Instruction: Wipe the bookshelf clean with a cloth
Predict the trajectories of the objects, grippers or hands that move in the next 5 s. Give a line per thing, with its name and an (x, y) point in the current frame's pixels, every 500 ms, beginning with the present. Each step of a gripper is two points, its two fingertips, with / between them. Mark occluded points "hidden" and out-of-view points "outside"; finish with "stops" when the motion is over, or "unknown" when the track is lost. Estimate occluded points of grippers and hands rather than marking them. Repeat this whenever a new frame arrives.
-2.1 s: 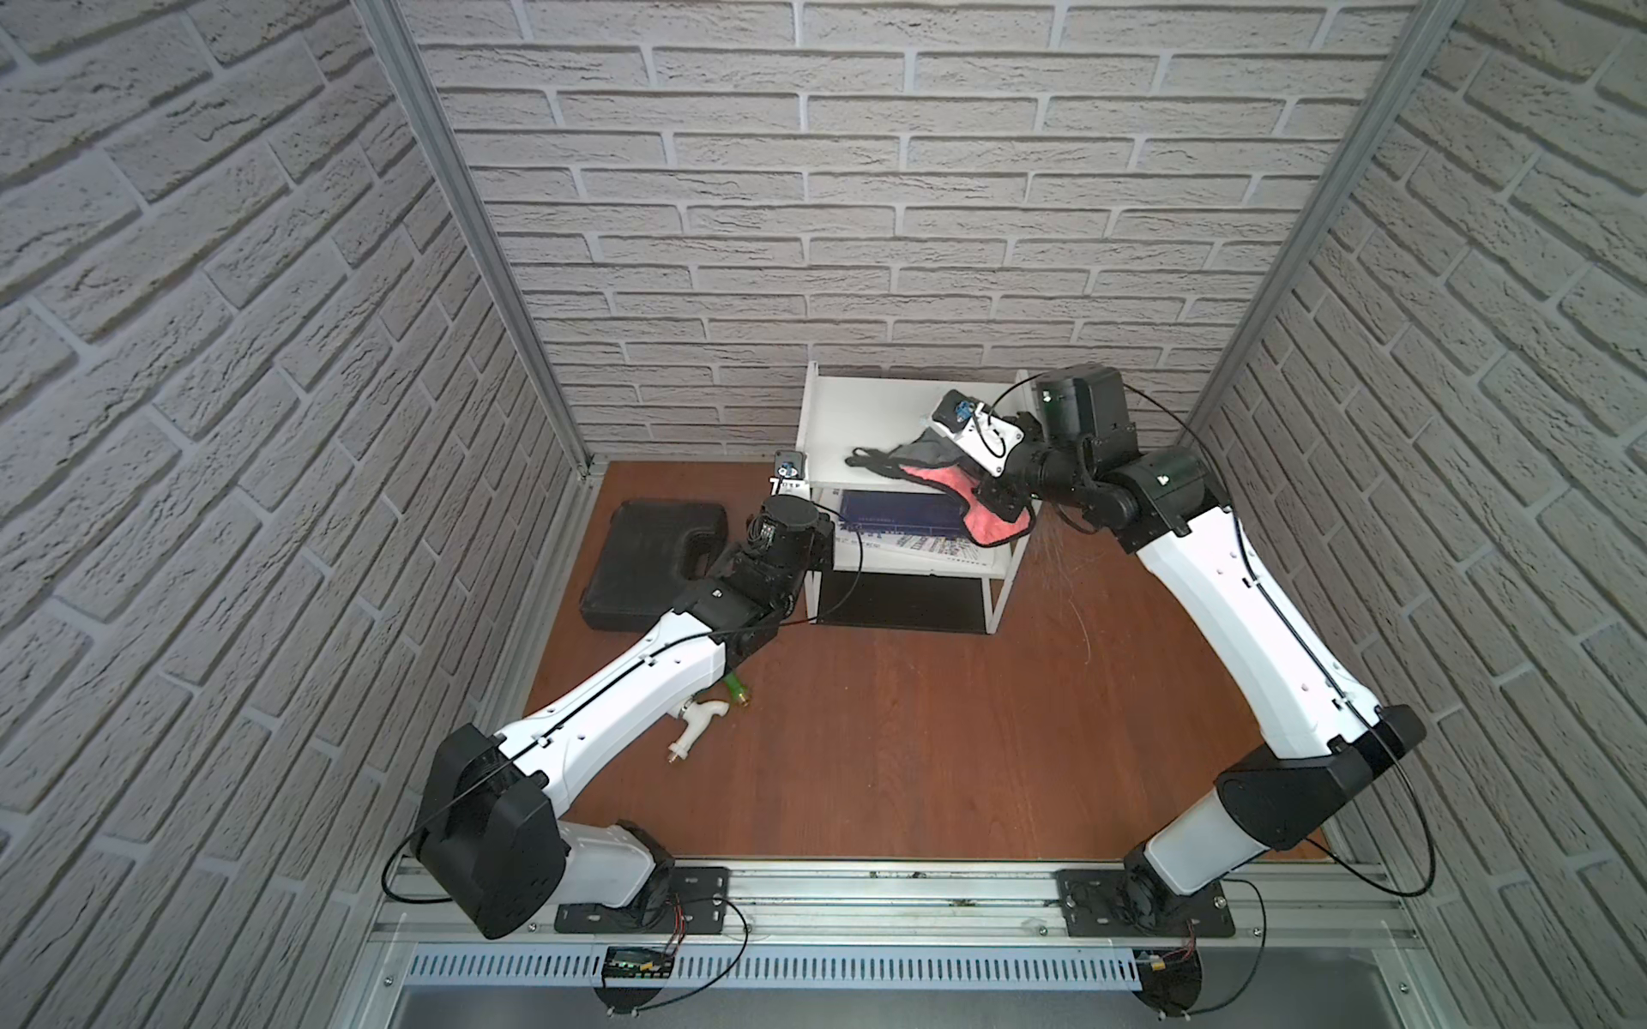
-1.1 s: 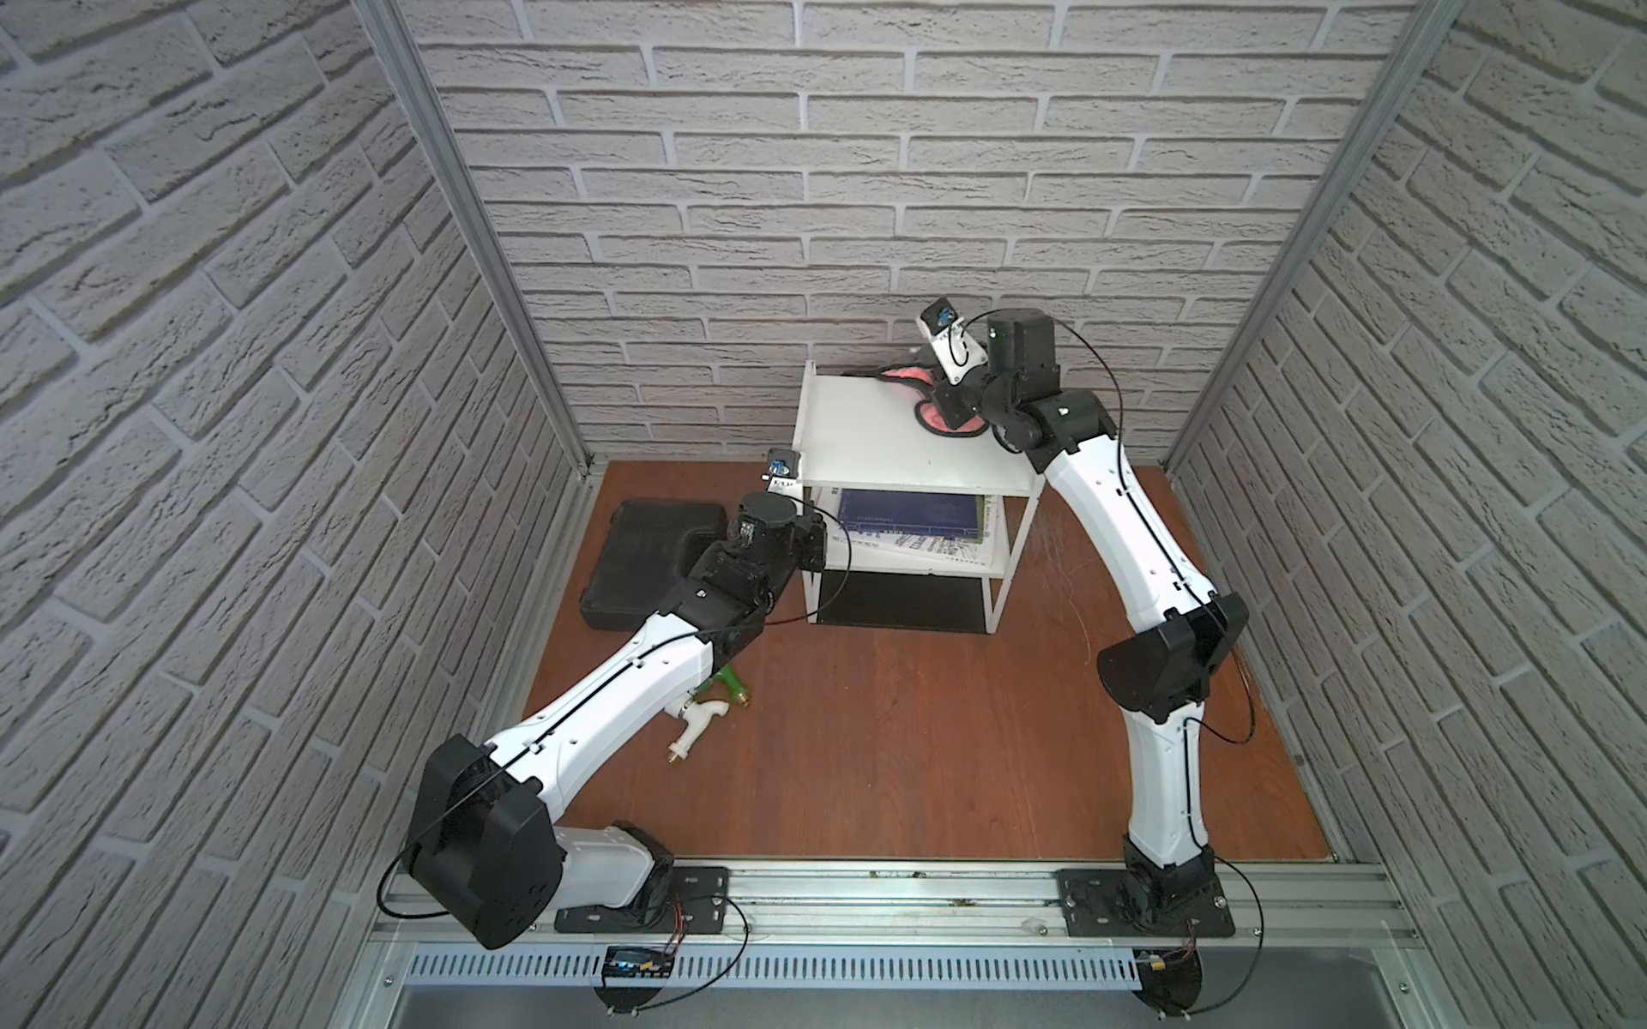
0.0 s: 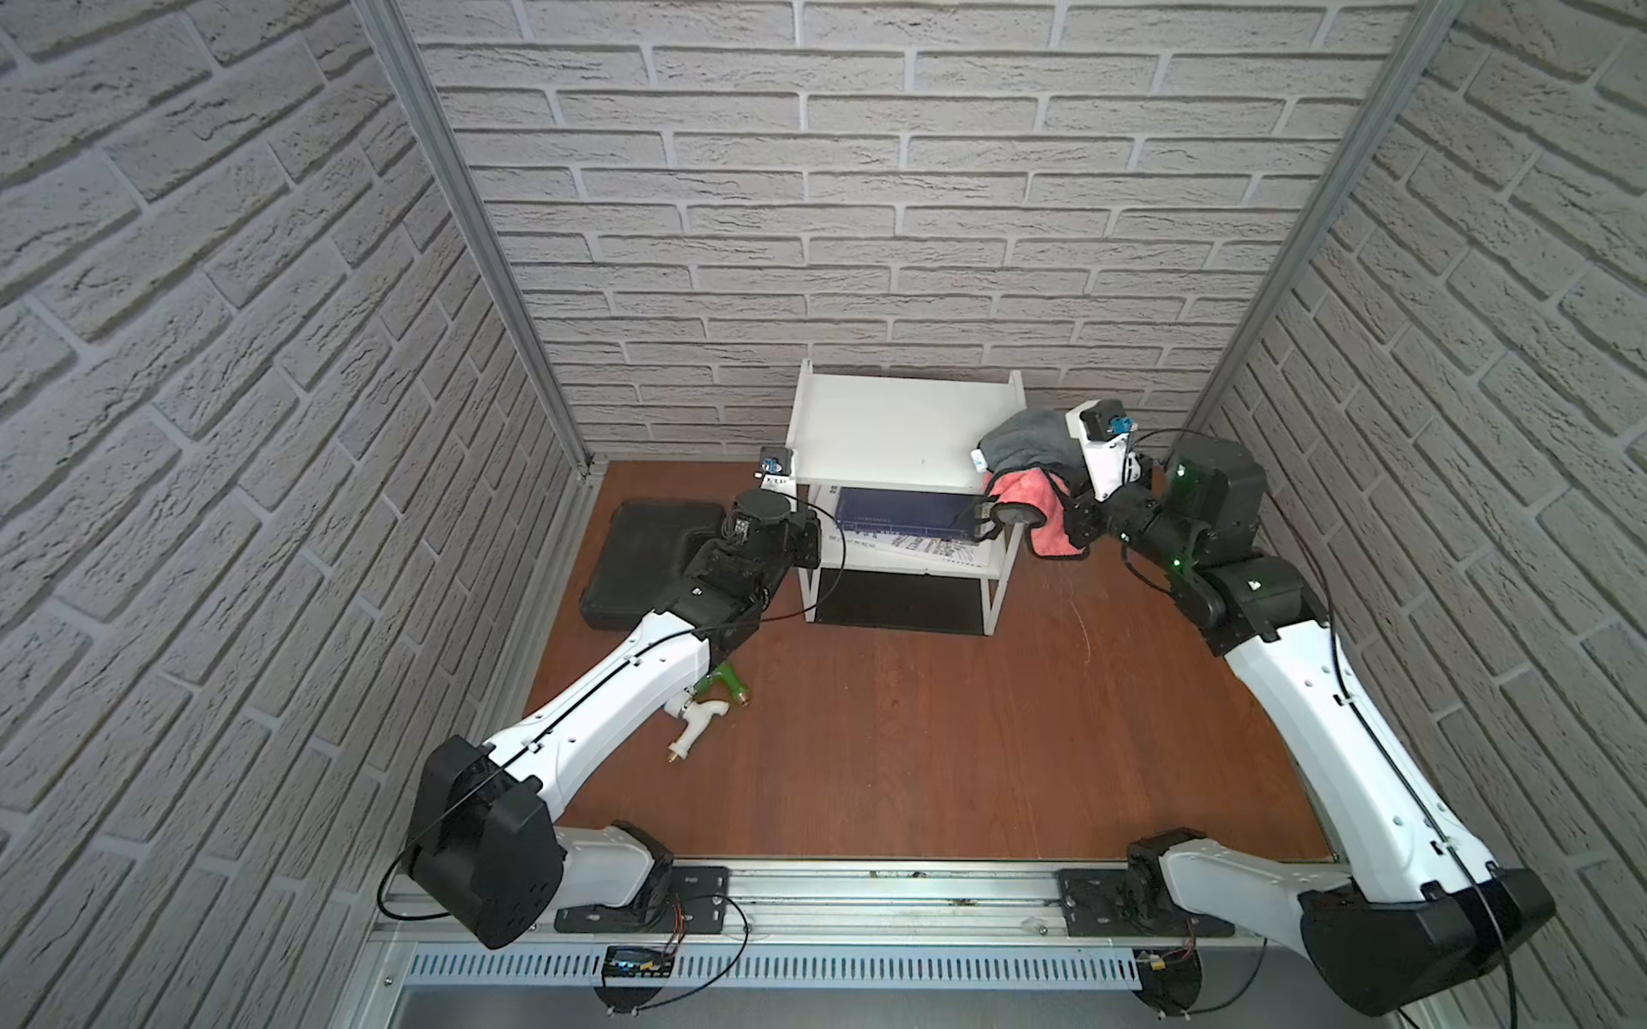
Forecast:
grey and pink cloth: (1029, 481) (1020, 430) (1026, 417) (1058, 463) (1065, 427) (1078, 504) (1045, 538) (989, 604) (913, 615) (851, 597) (801, 567)
robot's left gripper: (793, 503)/(801, 504) (794, 503)/(802, 504) (797, 504)/(805, 505) (798, 504)/(806, 505) (800, 505)/(807, 506) (805, 508)/(814, 509) (807, 508)/(815, 509) (792, 541)/(827, 547) (860, 588)/(899, 635) (911, 592)/(915, 597) (759, 567)/(766, 567)
robot's right gripper: (1040, 468)/(1048, 463) (1033, 422)/(1041, 418) (1074, 365)/(1082, 364) (1025, 428)/(1031, 426) (1038, 391)/(1044, 389) (1067, 490)/(1072, 485) (1045, 520)/(1051, 515) (1002, 594)/(1007, 591) (903, 602)/(904, 596) (896, 581)/(900, 574) (996, 551)/(1039, 537)

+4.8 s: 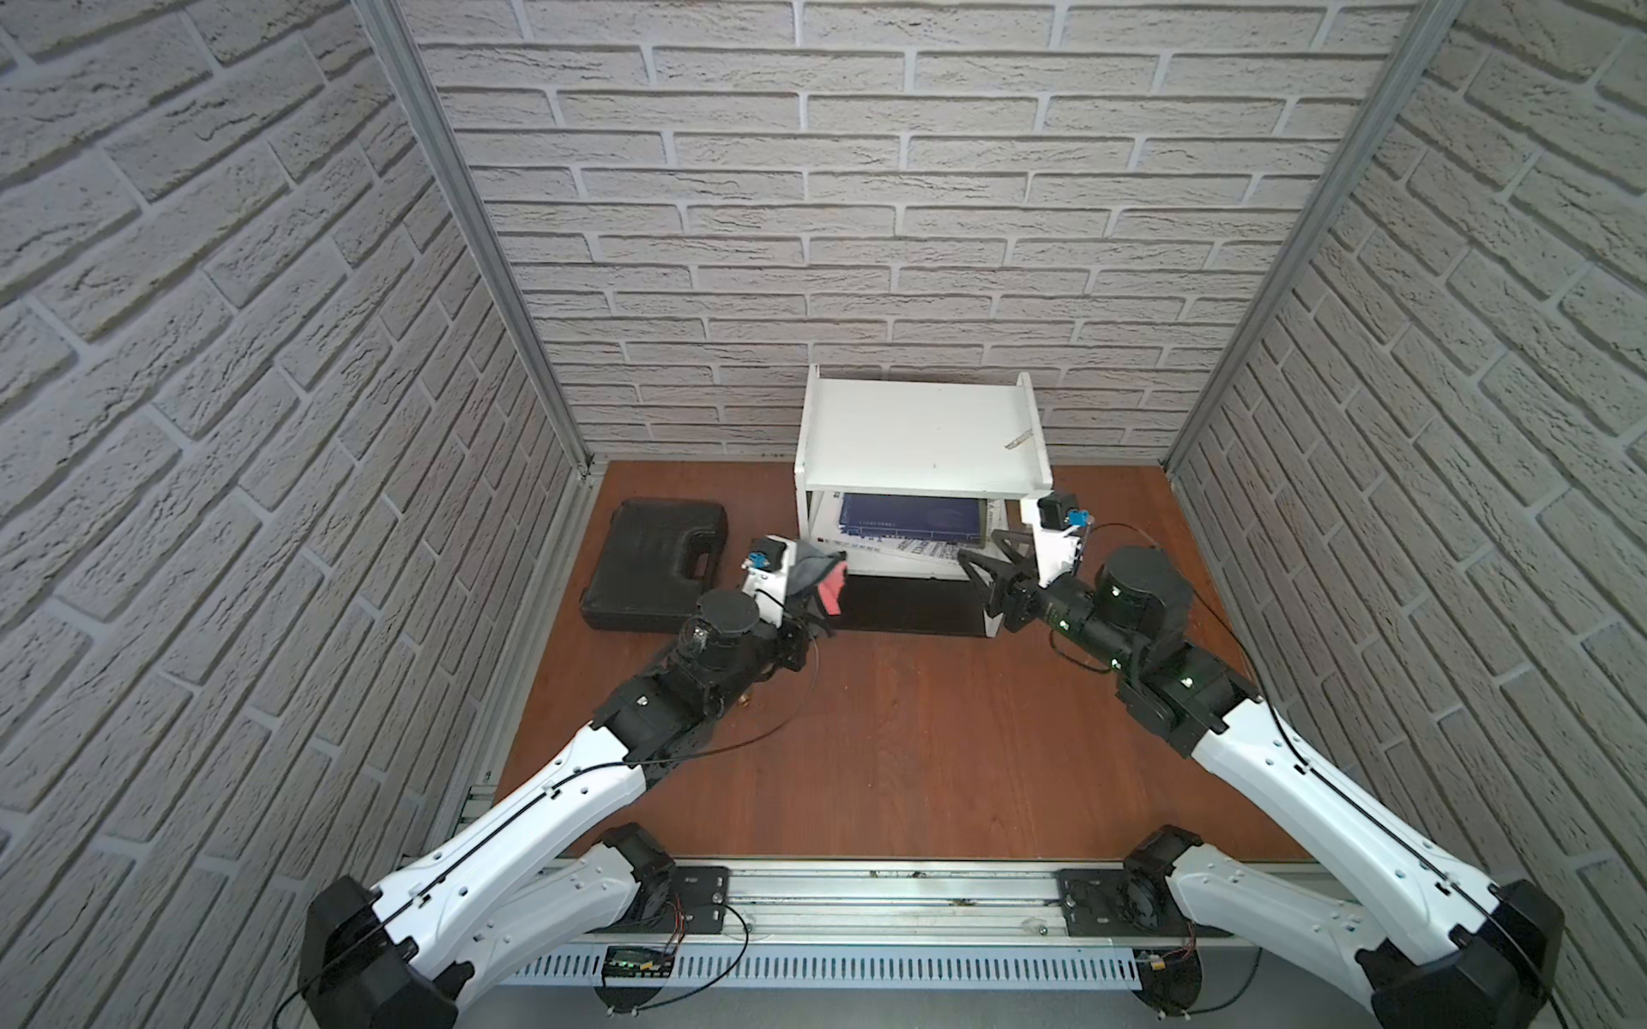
grey and pink cloth: (813, 587) (782, 538) (751, 489) (775, 424) (775, 424) (798, 415) (816, 405) (829, 394) (874, 376) (844, 368) (841, 368)
robot's left gripper: (799, 588)/(807, 590) (770, 486)/(776, 487) (751, 494)/(757, 494) (779, 410)/(784, 411) (788, 413)/(792, 414) (784, 427)/(792, 430) (793, 354)/(801, 355) (822, 391)/(830, 394) (886, 402)/(894, 405) (839, 377)/(847, 380) (830, 381)/(838, 383)
robot's right gripper: (959, 554)/(992, 536) (997, 533)/(1043, 522) (1010, 517)/(1049, 507) (1009, 513)/(1019, 509) stops

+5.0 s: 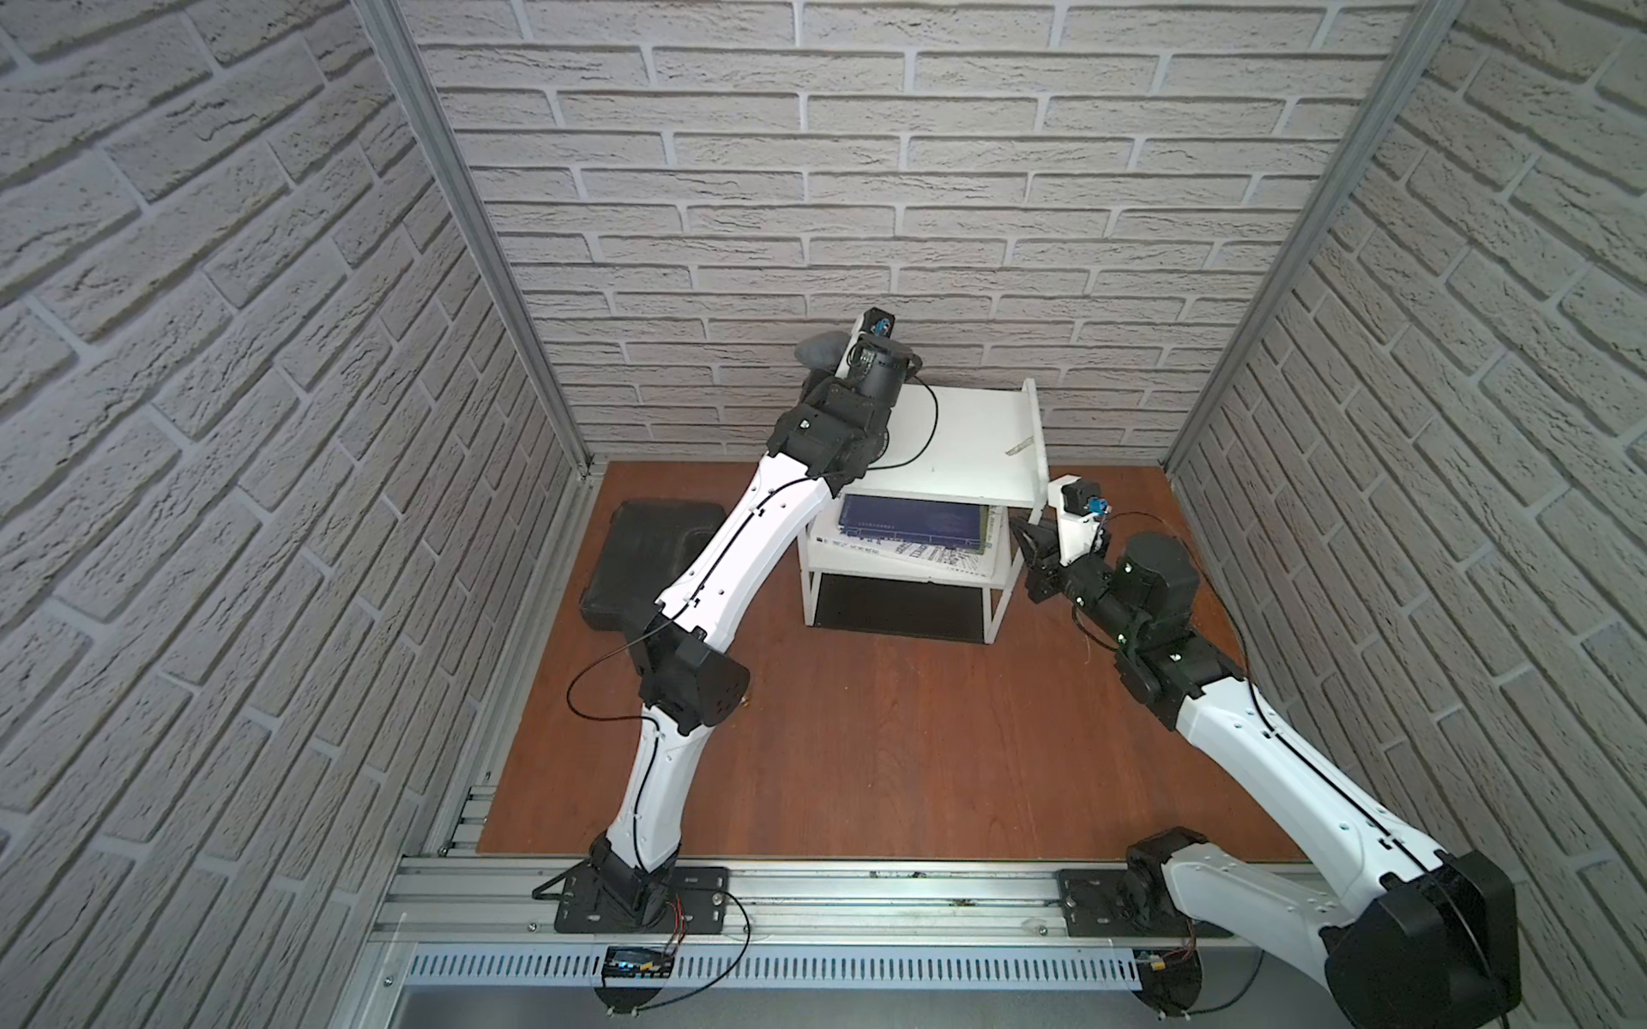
grey and pink cloth: (841, 368) (836, 430) (858, 450) (885, 457) (912, 416) (865, 384) (920, 390) (975, 396) (930, 388) (844, 425) (776, 493)
robot's left gripper: (830, 381)/(838, 383) (836, 448)/(844, 451) (798, 488)/(807, 490) (853, 471)/(862, 474) (940, 435)/(948, 439) (895, 396)/(903, 398) (880, 370)/(887, 372) (970, 402)/(977, 405) (884, 386)/(891, 388) (822, 422)/(831, 425) (780, 511)/(788, 512)

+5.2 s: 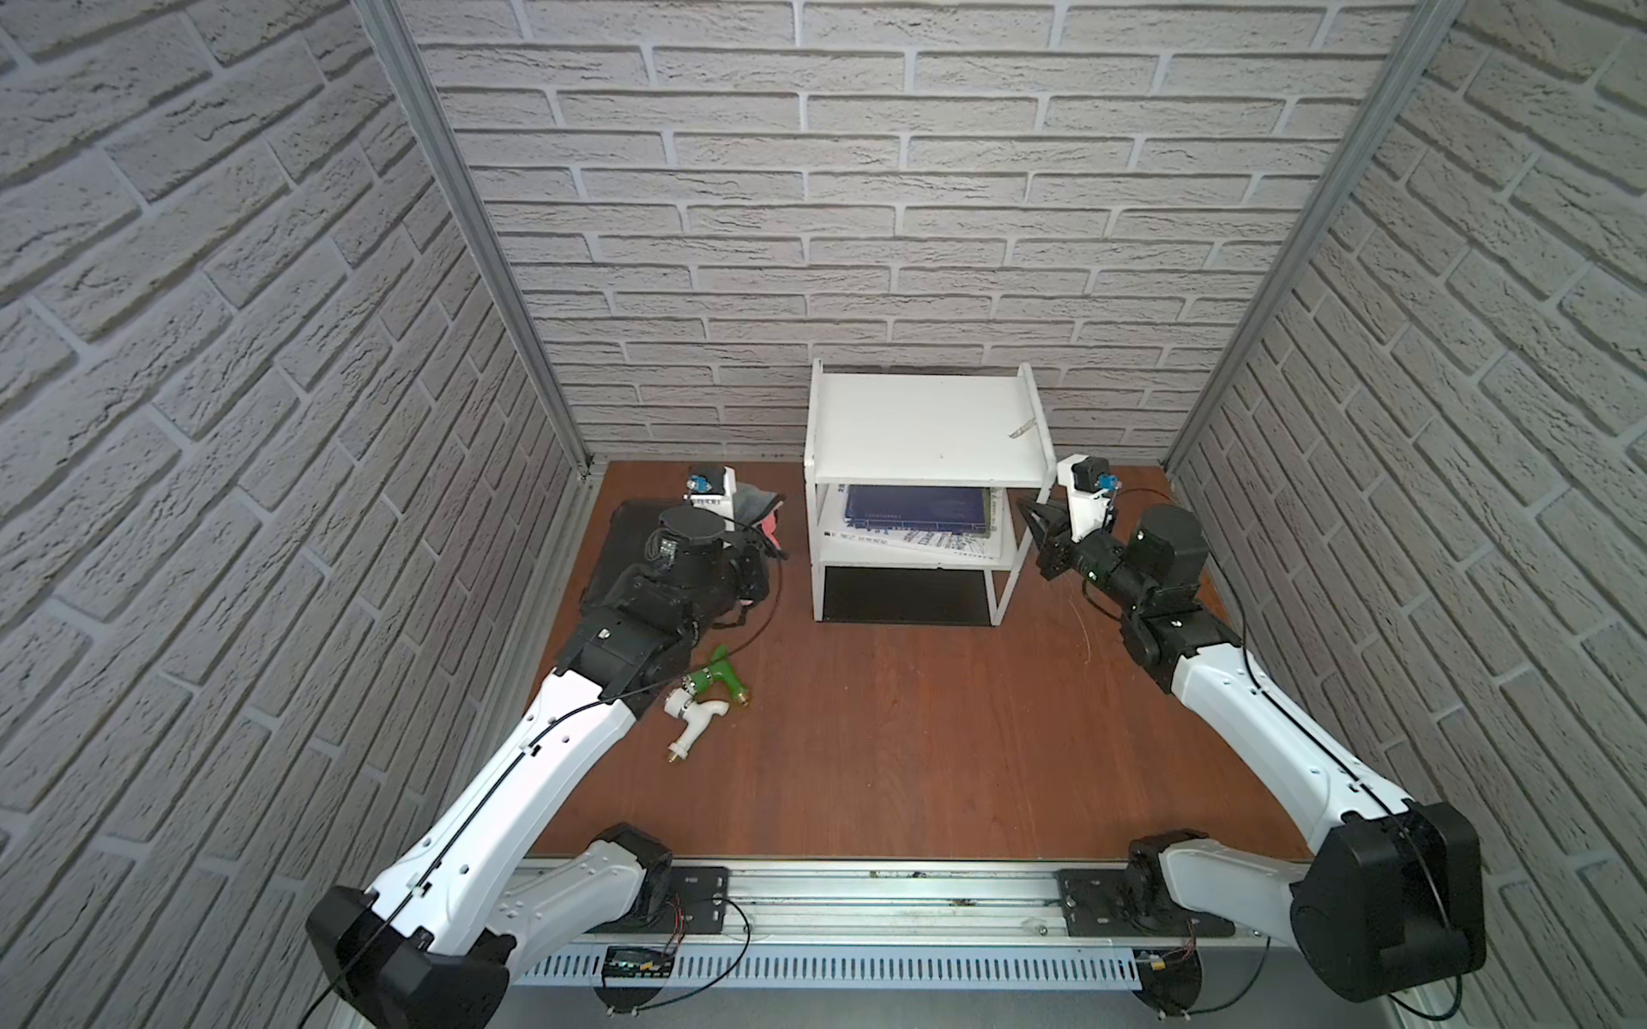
grey and pink cloth: (757, 525) (761, 496) (765, 466) (769, 437) (801, 398) (771, 457) (804, 494) (854, 522) (907, 528) (956, 454) (922, 430)
robot's left gripper: (744, 533)/(753, 533) (789, 397)/(797, 398) (794, 396)/(801, 396) (764, 439)/(772, 440) (806, 387)/(813, 388) (759, 460)/(767, 461) (794, 537)/(800, 540) (891, 569)/(900, 577) (888, 540)/(923, 565) (776, 487)/(833, 505) (792, 454)/(824, 465)
robot's right gripper: (1016, 503)/(1023, 500) (1015, 502)/(1022, 499) (1017, 505)/(1024, 501) (1015, 506)/(1022, 502) (1015, 507)/(1022, 503) (1008, 528)/(1030, 517) (1011, 568)/(1042, 526) (900, 620)/(913, 548) (892, 557)/(894, 553) (938, 414)/(943, 410) (1004, 411)/(1009, 408)

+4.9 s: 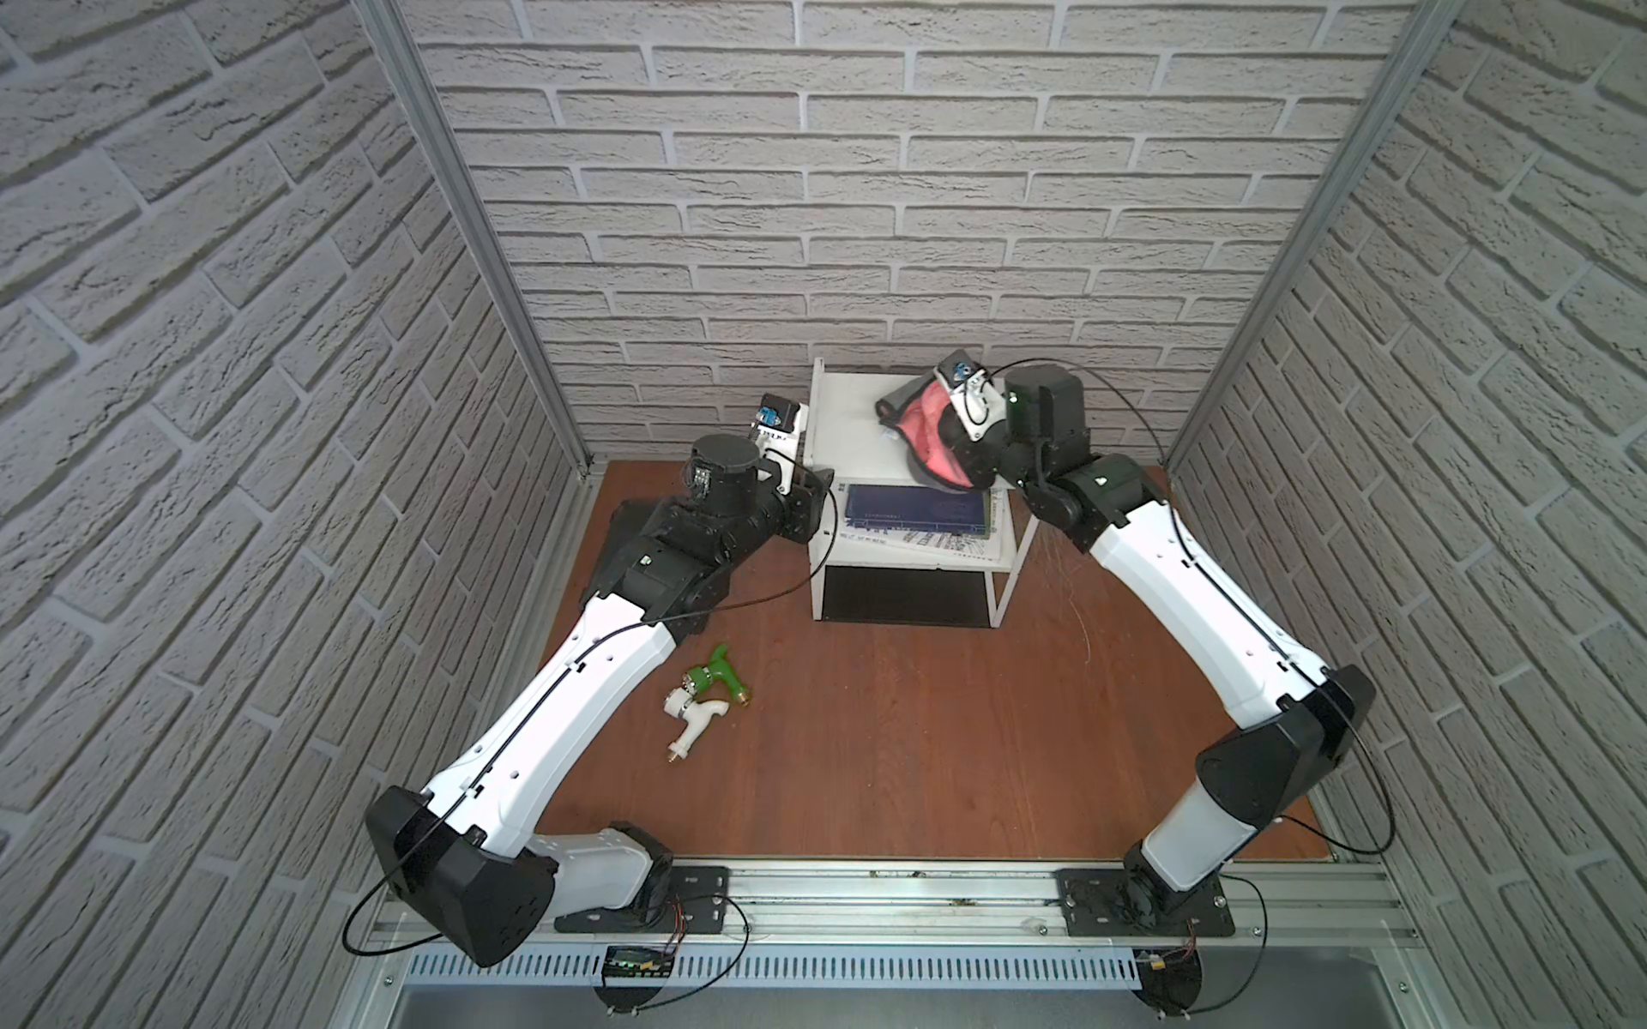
grey and pink cloth: (932, 427) (883, 440) (927, 413) (909, 420) (1089, 453) (1197, 594) (1078, 628) (1075, 635) (1072, 643) stops
robot's left gripper: (792, 462)/(828, 474) (806, 450)/(824, 457) (807, 449)/(820, 453) (804, 450)/(819, 455) (721, 494)/(759, 500) (637, 565)/(712, 554) (602, 602)/(674, 578) (577, 627)/(647, 597) (599, 640)/(665, 623) (642, 602)/(704, 605) (642, 592)/(702, 594)
robot's right gripper: (966, 415)/(971, 411) (915, 421)/(919, 417) (946, 378)/(951, 375) (914, 395)/(919, 390) (1092, 461)/(1099, 458) (1204, 594)/(1211, 596) (1097, 614)/(1147, 636) (1134, 623)/(1195, 668) (1132, 623)/(1200, 657) (1104, 613)/(1170, 635) (1066, 602)/(1130, 610)

